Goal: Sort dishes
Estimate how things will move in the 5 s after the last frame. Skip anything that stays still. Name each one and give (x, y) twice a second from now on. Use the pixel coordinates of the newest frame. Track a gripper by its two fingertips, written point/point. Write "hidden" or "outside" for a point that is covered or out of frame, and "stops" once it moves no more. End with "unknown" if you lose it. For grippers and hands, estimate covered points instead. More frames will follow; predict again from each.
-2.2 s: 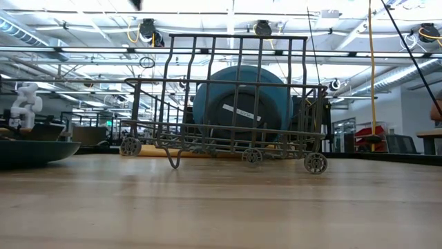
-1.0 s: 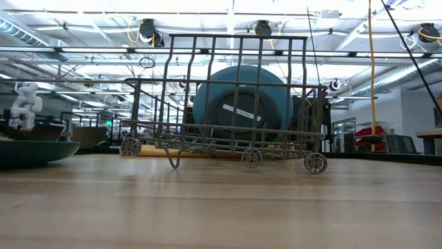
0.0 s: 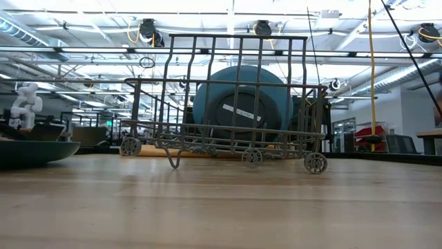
robot's left gripper: outside outside outside outside outside outside outside outside outside (61, 74)/(61, 74) outside

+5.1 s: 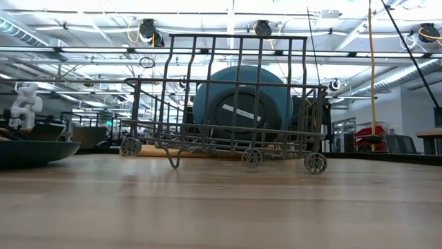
orange plate: hidden hidden hidden hidden hidden hidden (219, 3) (223, 17) (242, 54) (244, 85) (245, 101)
robot's left gripper: outside outside outside outside (214, 27)/(214, 27) (214, 26)/(214, 26) (231, 2)/outside outside outside outside outside
robot's right gripper: outside outside outside outside outside outside outside outside (262, 25)/(262, 26) (260, 56)/(259, 57) (254, 75)/(254, 76)

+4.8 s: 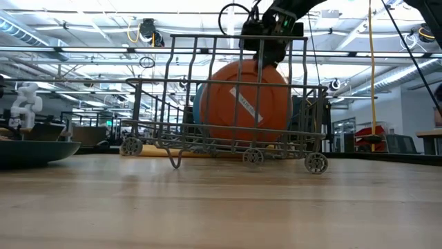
orange plate: (246, 104) (244, 97) (244, 94) (244, 95) (243, 101) (243, 106) (243, 108) (242, 110) (243, 115) stops
robot's left gripper: outside outside outside outside outside outside outside outside outside outside (85, 61)/(74, 50)
robot's right gripper: (256, 71)/(256, 72) (257, 64)/(256, 65) (256, 59)/(255, 60) (256, 56)/(256, 57) (251, 69)/(251, 71) (253, 74)/(251, 82) (252, 63)/(249, 72) (249, 70)/(247, 70) (247, 79)/(245, 74) (239, 30)/(239, 29) outside

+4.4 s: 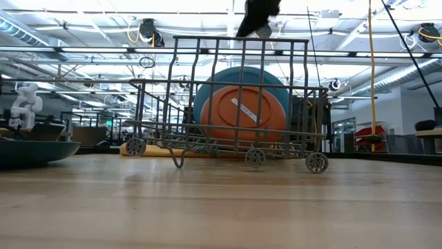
dark green plate: (28, 153) (28, 153) (28, 153) (28, 153) (29, 152) (46, 132) (90, 48) hidden (247, 0) hidden hidden
robot's left gripper: outside (92, 51)/(80, 39) (28, 97)/(21, 93) (10, 135)/(5, 133) outside (18, 146)/(17, 146) outside outside outside outside outside
robot's right gripper: (237, 41)/(237, 38) outside outside outside outside outside outside outside outside outside outside

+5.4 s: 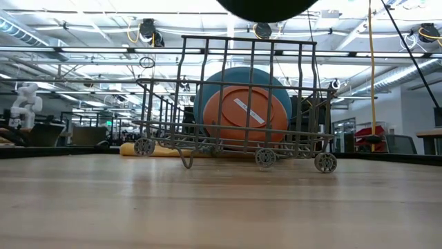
dark green plate: (267, 1) (260, 10) (251, 48) (247, 83) (247, 94) (244, 98) (243, 99) (243, 103) stops
robot's right gripper: outside outside (266, 18)/(265, 19) (257, 51)/(256, 53) (256, 62)/(256, 64) (254, 58)/(251, 68) (258, 46)/(252, 61) (254, 38)/(250, 49) (242, 9)/(236, 21) outside outside

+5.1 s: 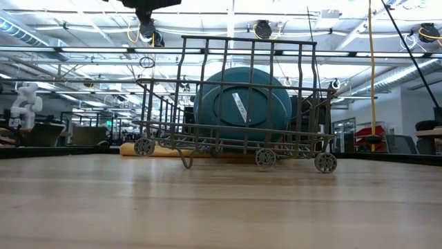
robot's left gripper: (183, 0)/(183, 0) (151, 5)/(151, 5) (137, 38)/(137, 38) (131, 58)/(131, 58) (130, 62)/(130, 62) (129, 78)/(129, 78) stops
robot's right gripper: outside outside outside (373, 18)/(373, 18) (370, 41)/(370, 41) (363, 46)/(362, 47) stops

